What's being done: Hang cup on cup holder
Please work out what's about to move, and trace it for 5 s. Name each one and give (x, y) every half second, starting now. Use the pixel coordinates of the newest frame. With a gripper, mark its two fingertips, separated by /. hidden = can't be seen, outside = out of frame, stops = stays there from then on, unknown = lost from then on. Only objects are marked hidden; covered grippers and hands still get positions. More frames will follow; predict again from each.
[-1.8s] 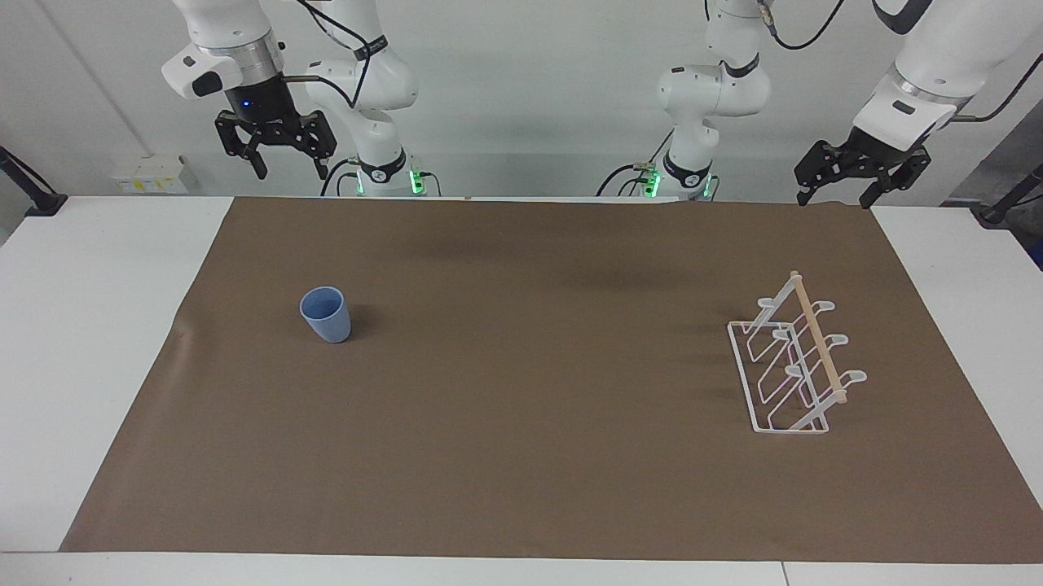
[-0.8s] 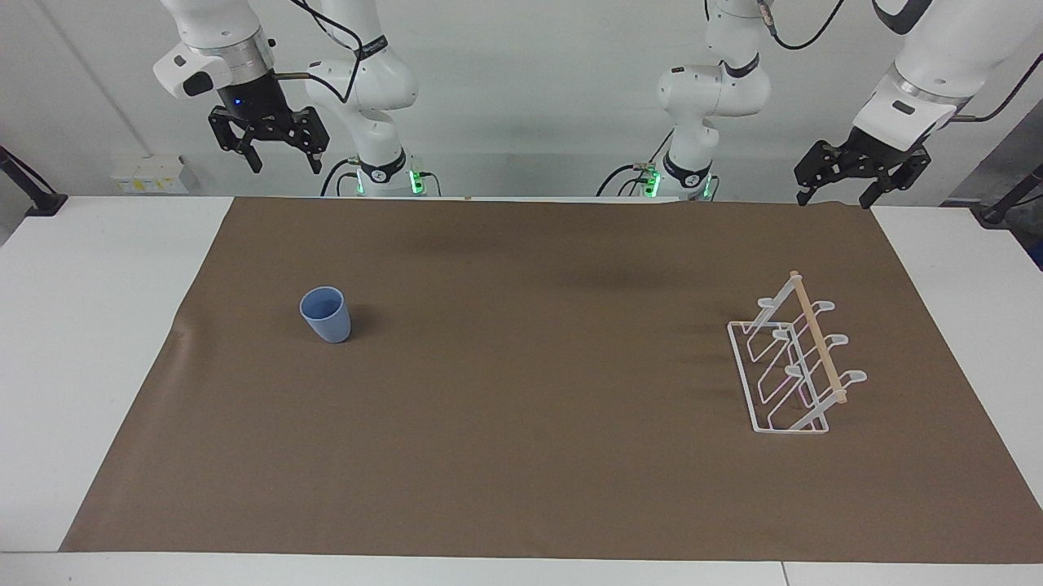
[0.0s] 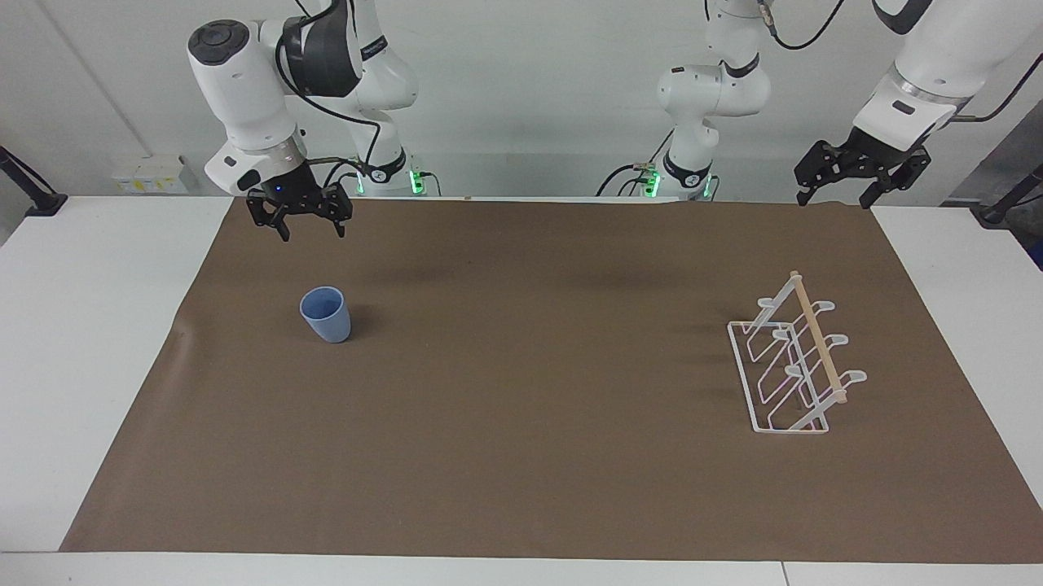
blue cup: (326, 314) (326, 314) (326, 314) (326, 314) (326, 314) (326, 314) (322, 312) (312, 294) (353, 254) (377, 252) (543, 220)
robot's left gripper: (805, 200)/(863, 202) (805, 200)/(863, 202) (805, 200)/(863, 202) (805, 200)/(863, 202) (805, 200)/(863, 202) (805, 200)/(863, 202) (805, 200)/(863, 202) (805, 200)/(863, 202) (797, 193)/(854, 195) (783, 190)/(841, 203) (750, 188)/(798, 223)
robot's right gripper: (290, 239)/(341, 235) (311, 279)/(359, 274) (322, 307)/(368, 302) (324, 308)/(369, 303) (339, 310)/(357, 308) (346, 309)/(349, 309) (337, 308)/(340, 308) (328, 269)/(331, 269) (373, 240)/(376, 239) (466, 227)/(468, 226) (561, 202)/(563, 201)

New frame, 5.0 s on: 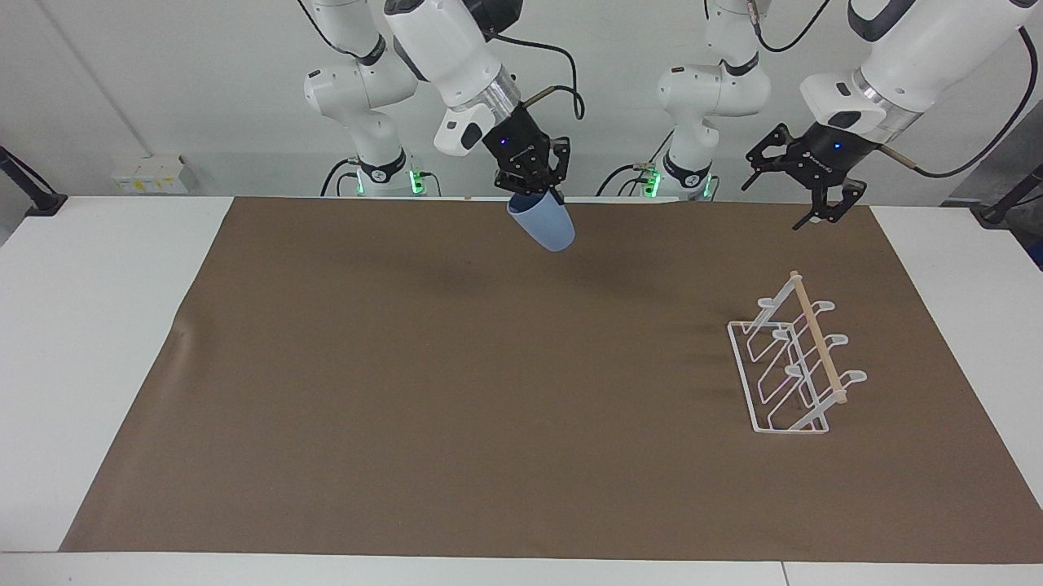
blue cup: (543, 220) (586, 204) (619, 187) (637, 178) (640, 177) (641, 177) (642, 176) (644, 176) (661, 177) (688, 194) (730, 211)
robot's left gripper: (750, 188)/(798, 223) (729, 176)/(757, 221) (711, 180)/(731, 224) (656, 175)/(671, 216) (656, 172)/(672, 213) (655, 170)/(663, 208) (633, 165)/(636, 200) (633, 170)/(635, 200) (651, 176)/(657, 207) (670, 187)/(677, 218) (727, 210)/(742, 241)
robot's right gripper: (560, 202)/(563, 201) (617, 175)/(619, 173) (636, 165)/(638, 163) (642, 156)/(644, 154) (646, 155)/(648, 153) (648, 154)/(650, 152) (648, 154)/(650, 152) (649, 153)/(652, 152) (636, 161)/(661, 140) (623, 165)/(663, 130) (587, 201)/(636, 162)

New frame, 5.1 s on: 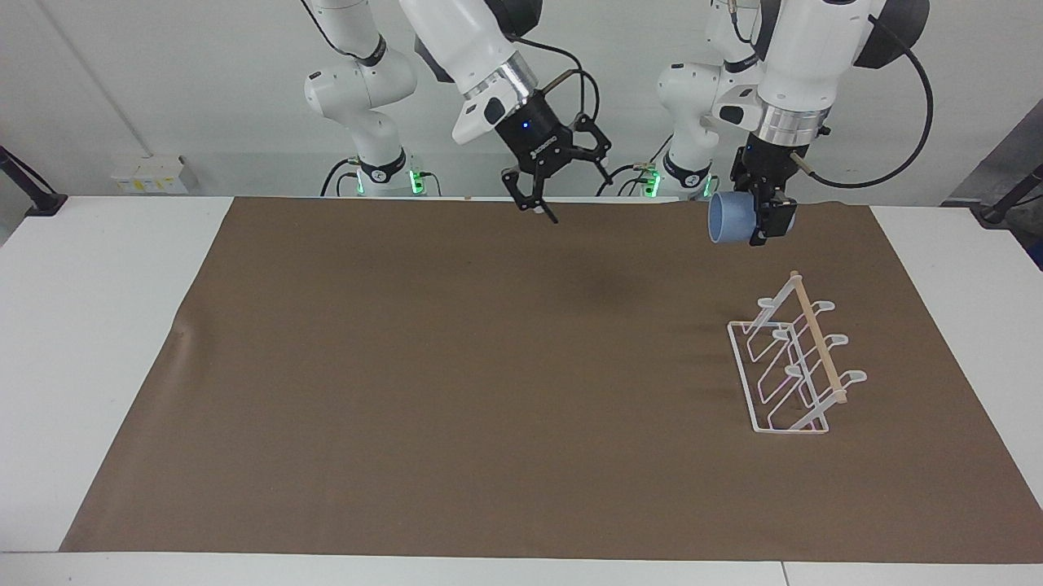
blue cup: (743, 216) (803, 241) (816, 257) (804, 281) (800, 274) (797, 269) (803, 282) (816, 315) (832, 321) (829, 339) (823, 356)
robot's left gripper: (737, 212)/(754, 243) (795, 233)/(815, 263) (807, 259)/(817, 291) (810, 273)/(825, 303) (809, 267)/(825, 296) (802, 258)/(820, 288) (811, 277)/(830, 307) (821, 303)/(844, 334) (841, 308)/(870, 339) (832, 326)/(857, 357) (827, 343)/(849, 376)
robot's right gripper: (560, 219)/(610, 183) (454, 239)/(505, 217) (347, 204)/(406, 203) (298, 200)/(355, 204) (294, 204)/(348, 209) (271, 206)/(325, 209) (263, 195)/(319, 198) stops

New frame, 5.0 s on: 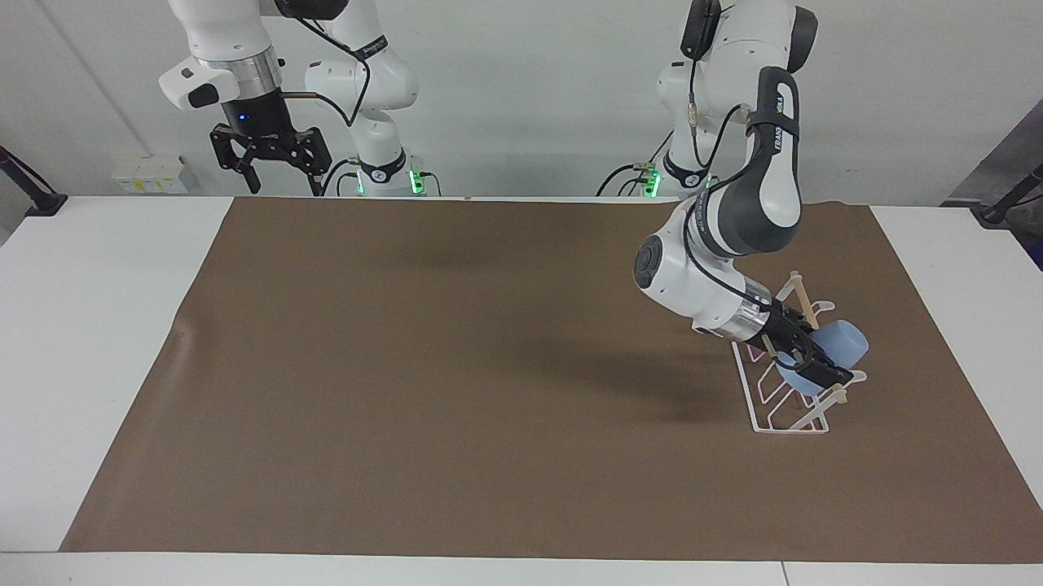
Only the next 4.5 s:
blue cup: (823, 356) (825, 358) (821, 360) (774, 387) stops
robot's left gripper: (827, 343)/(849, 376) (830, 344)/(852, 377) (827, 345)/(849, 377) (821, 341)/(849, 378) (815, 323)/(851, 356) (801, 275)/(863, 288) (796, 239)/(860, 250) (785, 227)/(843, 235) (801, 227)/(859, 233) (814, 215)/(875, 220)

